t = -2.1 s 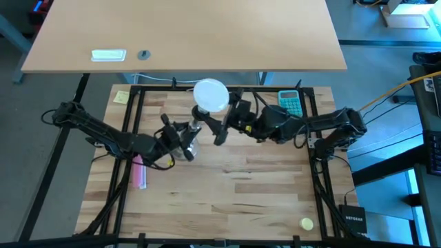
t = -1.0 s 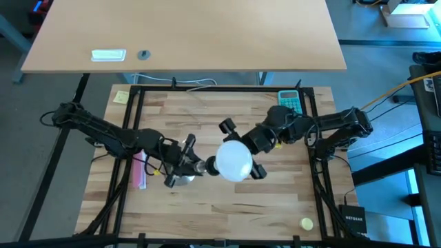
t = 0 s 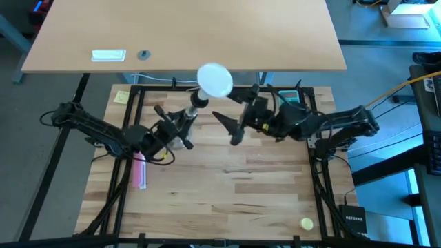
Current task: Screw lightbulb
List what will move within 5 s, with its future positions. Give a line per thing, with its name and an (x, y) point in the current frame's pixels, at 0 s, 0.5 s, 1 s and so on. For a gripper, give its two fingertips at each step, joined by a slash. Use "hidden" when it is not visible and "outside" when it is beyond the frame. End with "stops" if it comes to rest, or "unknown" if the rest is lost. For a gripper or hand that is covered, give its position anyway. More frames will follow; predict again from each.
white light bulb: (214, 81) (223, 96) (225, 115) (234, 159) (225, 151) (225, 114) (224, 97) (227, 123) (232, 149) (229, 134) (224, 106)
silver lamp base with black socket: (187, 124) (188, 131) (192, 140) (195, 167) (191, 163) (189, 143) (189, 132) (190, 144) (192, 161) (191, 154) (188, 139)
robot's left gripper: (192, 111)/(197, 117) (196, 117)/(201, 123) (199, 128)/(203, 135) (205, 168)/(204, 176) (206, 156)/(206, 163) (195, 120)/(199, 126) (194, 120)/(198, 126) (198, 131)/(201, 137) (206, 164)/(204, 171) (206, 149)/(206, 157) (197, 125)/(200, 132)
robot's right gripper: (214, 111)/(222, 93) (203, 104)/(211, 87) (204, 115)/(207, 104) (224, 174)/(217, 164) (216, 162)/(208, 140) (217, 124)/(222, 101) (204, 110)/(214, 89) (205, 113)/(209, 102) (220, 165)/(214, 155) (211, 150)/(206, 124) (210, 125)/(214, 104)

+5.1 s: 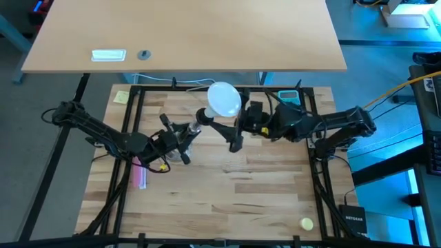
white light bulb: (223, 101) (229, 128) (235, 154) (231, 148) (221, 104) (218, 88) (216, 103) (220, 133) (224, 141) (216, 95) (218, 79)
silver lamp base with black socket: (187, 136) (191, 150) (194, 164) (191, 161) (185, 136) (182, 127) (182, 136) (186, 153) (190, 159) (183, 132) (175, 118)
robot's left gripper: (196, 124)/(200, 131) (196, 125)/(200, 132) (204, 159)/(203, 167) (206, 160)/(205, 168) (192, 119)/(196, 125) (189, 113)/(194, 119) (189, 114)/(194, 120) (201, 155)/(201, 163) (205, 161)/(204, 169) (185, 117)/(190, 123) (183, 108)/(189, 113)
robot's right gripper: (208, 121)/(213, 101) (206, 109)/(210, 98) (216, 165)/(211, 155) (213, 164)/(208, 154) (208, 120)/(216, 98) (202, 105)/(211, 88) (202, 99)/(207, 90) (211, 148)/(206, 137) (216, 161)/(210, 150) (204, 117)/(210, 94) (198, 92)/(209, 76)

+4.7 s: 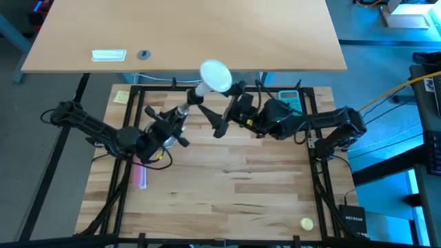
white light bulb: (214, 77) (220, 81) (223, 121) (228, 144) (222, 138) (212, 104) (213, 101) (220, 124) (228, 147) (230, 149) (227, 145)
silver lamp base with black socket: (178, 121) (174, 117) (179, 138) (185, 152) (190, 149) (182, 135) (180, 134) (185, 146) (190, 158) (191, 160) (194, 160)
robot's left gripper: (181, 107)/(187, 113) (183, 107)/(189, 113) (186, 122)/(190, 128) (198, 151)/(199, 159) (199, 144)/(201, 152) (188, 124)/(192, 131) (182, 108)/(187, 113) (182, 111)/(188, 117) (197, 154)/(198, 162) (201, 155)/(201, 163) (202, 166)/(200, 174)
robot's right gripper: (200, 103)/(211, 83) (199, 89)/(207, 77) (196, 112)/(196, 103) (218, 168)/(210, 160) (205, 158)/(196, 142) (202, 131)/(202, 107) (194, 101)/(201, 82) (192, 95)/(196, 86) (211, 155)/(204, 145) (213, 157)/(206, 147) (226, 168)/(217, 159)

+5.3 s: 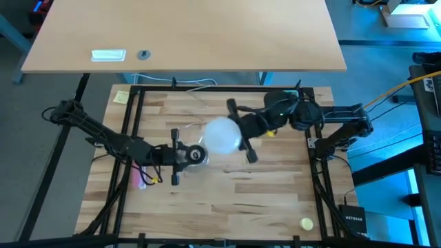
white light bulb: (221, 136) (222, 141) (222, 146) (230, 148) (240, 150) (251, 151) (248, 149) (246, 148) (245, 149) (245, 152) (246, 159)
robot's left gripper: (202, 152)/(202, 160) (201, 139)/(202, 146) (206, 139)/(207, 145) (212, 142)/(213, 149) (201, 143)/(201, 154) (185, 141)/(186, 152) (181, 139)/(183, 150) (180, 137)/(182, 148) (165, 126)/(166, 138) (169, 133)/(169, 145) (167, 128)/(167, 138)
robot's right gripper: (212, 148)/(208, 138) (216, 143)/(216, 134) (221, 151)/(221, 143) (235, 160)/(236, 153) (240, 159)/(241, 153) (244, 157)/(246, 150) (251, 153)/(252, 147) (250, 153)/(252, 138) (255, 141)/(260, 126) (259, 136)/(263, 121) (272, 136)/(275, 122)

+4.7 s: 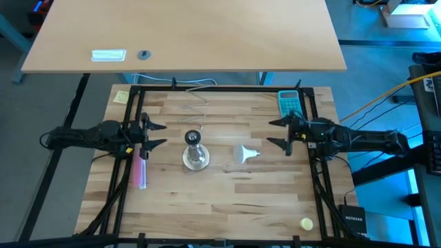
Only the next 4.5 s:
white light bulb: (245, 154) (247, 163) (252, 169) (254, 171) (257, 172) (257, 172) (252, 168) (247, 163) (244, 157) (244, 155)

